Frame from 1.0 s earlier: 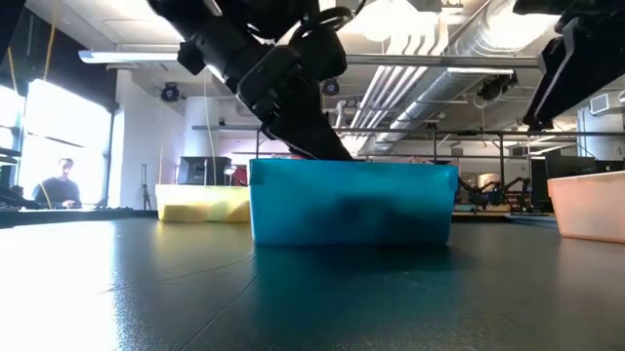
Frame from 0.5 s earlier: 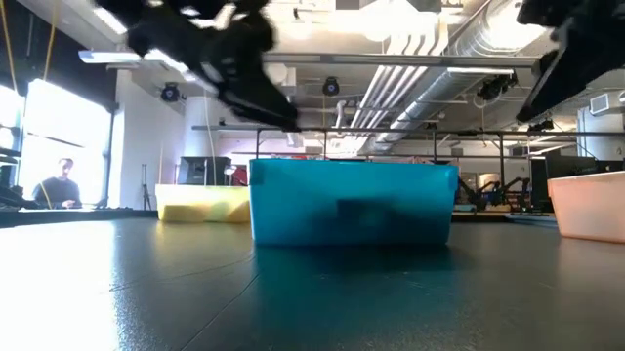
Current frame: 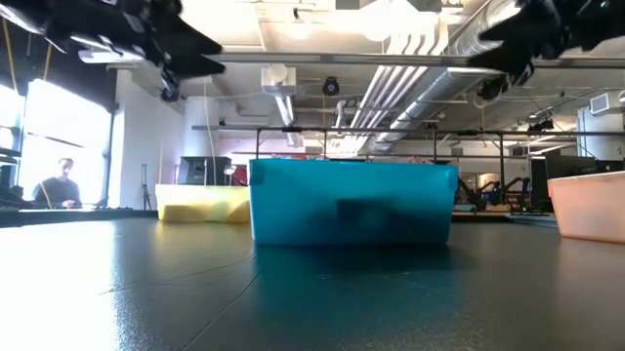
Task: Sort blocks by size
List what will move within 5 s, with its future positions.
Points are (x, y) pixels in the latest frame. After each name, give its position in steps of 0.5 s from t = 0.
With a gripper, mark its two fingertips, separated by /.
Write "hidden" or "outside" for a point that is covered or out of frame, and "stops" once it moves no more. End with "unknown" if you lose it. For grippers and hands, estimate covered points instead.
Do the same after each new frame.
dark block: (364, 212) (363, 212) (361, 214) (320, 232) (305, 236) stops
left gripper: (223, 49)/(226, 68) (169, 32)/(179, 54) (133, 22)/(155, 48) (127, 32)/(154, 56) (129, 38)/(155, 63) stops
right gripper: (478, 36)/(467, 62) (515, 2)/(493, 28) (518, 6)/(491, 37) (522, 21)/(495, 48) (509, 58)/(487, 87) (504, 73)/(485, 101) stops

